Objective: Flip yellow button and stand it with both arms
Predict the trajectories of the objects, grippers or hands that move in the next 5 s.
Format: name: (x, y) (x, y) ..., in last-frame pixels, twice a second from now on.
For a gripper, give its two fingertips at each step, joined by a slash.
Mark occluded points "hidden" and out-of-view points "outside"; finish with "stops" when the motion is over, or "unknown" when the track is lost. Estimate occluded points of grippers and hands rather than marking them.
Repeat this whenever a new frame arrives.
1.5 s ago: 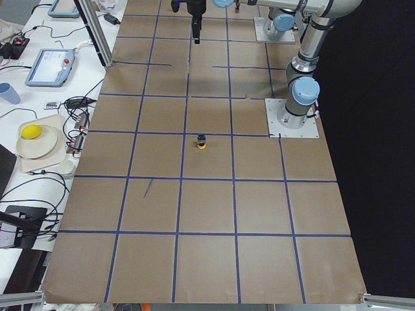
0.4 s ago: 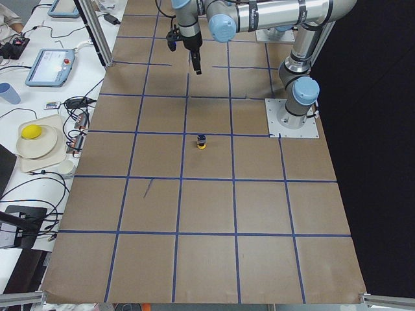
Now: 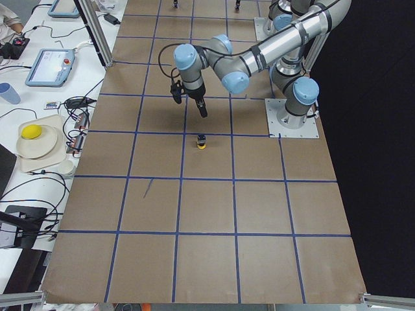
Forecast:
robot's left gripper: (205, 117)/(200, 102) (201, 147)/(195, 132) (201, 144)/(198, 133) (204, 139)/(202, 133) (199, 107)/(197, 101) (189, 57)/(187, 51) (188, 16)/(187, 10) outside outside stops

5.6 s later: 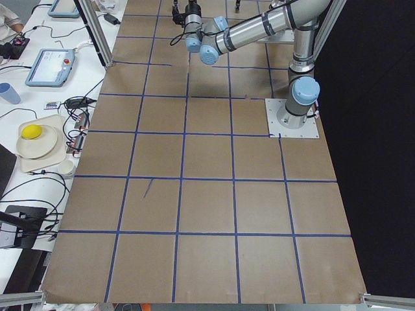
robot's left gripper: outside outside outside (198, 4)/outside (200, 28)/(195, 9) (200, 50)/(196, 34) (205, 57)/(203, 45) (207, 58)/(206, 46) (208, 58)/(207, 45) stops
robot's right gripper: outside outside outside outside outside outside outside outside outside (205, 2)/outside (205, 2)/(202, 0)

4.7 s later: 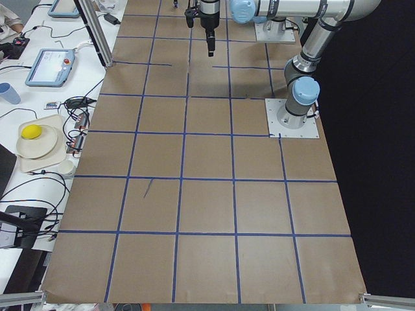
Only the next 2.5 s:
robot's right gripper: (205, 2)/(202, 0) (205, 2)/outside outside outside outside outside

